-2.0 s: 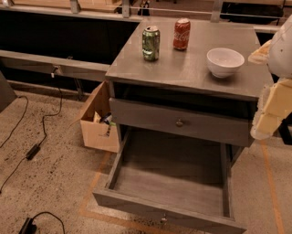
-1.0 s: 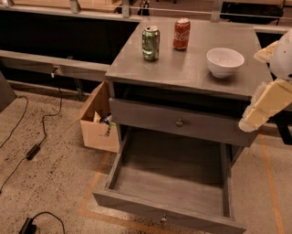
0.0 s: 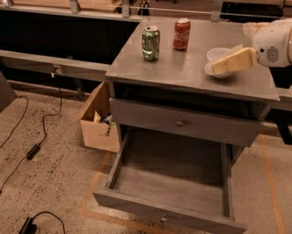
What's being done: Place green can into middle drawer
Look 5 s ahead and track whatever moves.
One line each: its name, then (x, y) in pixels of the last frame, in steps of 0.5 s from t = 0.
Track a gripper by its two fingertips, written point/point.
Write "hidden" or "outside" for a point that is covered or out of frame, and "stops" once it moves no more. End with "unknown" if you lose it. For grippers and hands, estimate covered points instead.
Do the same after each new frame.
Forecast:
green soda can: (151, 44) (151, 44) (151, 44) (151, 44) (151, 44) (151, 44) (151, 44) (151, 44) (151, 43) (153, 43) (159, 42)
robot gripper: (207, 69)/(245, 27) (204, 62)/(246, 22) (203, 64)/(245, 25) (179, 68)/(220, 35) (161, 67)/(203, 38) (149, 58)/(190, 33) (136, 50)/(176, 29) (132, 47)/(167, 31) (136, 46)/(160, 35) (144, 46)/(157, 38) (150, 46)/(163, 38)

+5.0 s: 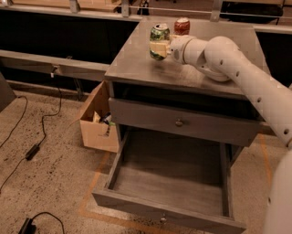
green soda can: (159, 42) (157, 46) (155, 50) (153, 59) (149, 76) (146, 95) (143, 117) (142, 121) (140, 137) (140, 154) (141, 168)
robot gripper: (150, 46)/(163, 38) (147, 51)/(162, 42) (145, 57)/(160, 45) (142, 66)/(158, 53) (138, 84)/(154, 70) (136, 103)/(150, 87) (135, 126)/(147, 107) (133, 130)/(146, 112) (133, 146)/(144, 128) (133, 163)/(144, 145) (135, 177)/(144, 159)

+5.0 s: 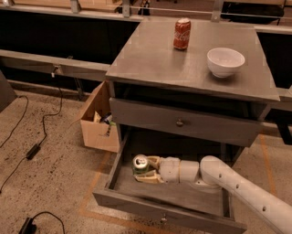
green soda can: (141, 168) (144, 176) (145, 175) (145, 174) (145, 173) (144, 173) (146, 174) stops
robot gripper: (135, 177)/(144, 159) (138, 184)/(146, 167) (140, 182)/(147, 166) (140, 181)/(148, 166) (139, 180)/(147, 164) (138, 179)/(146, 163) (139, 188)/(151, 155) (147, 186)/(160, 153) (158, 179)/(168, 155) (165, 155)/(170, 140) (172, 131)/(172, 125)

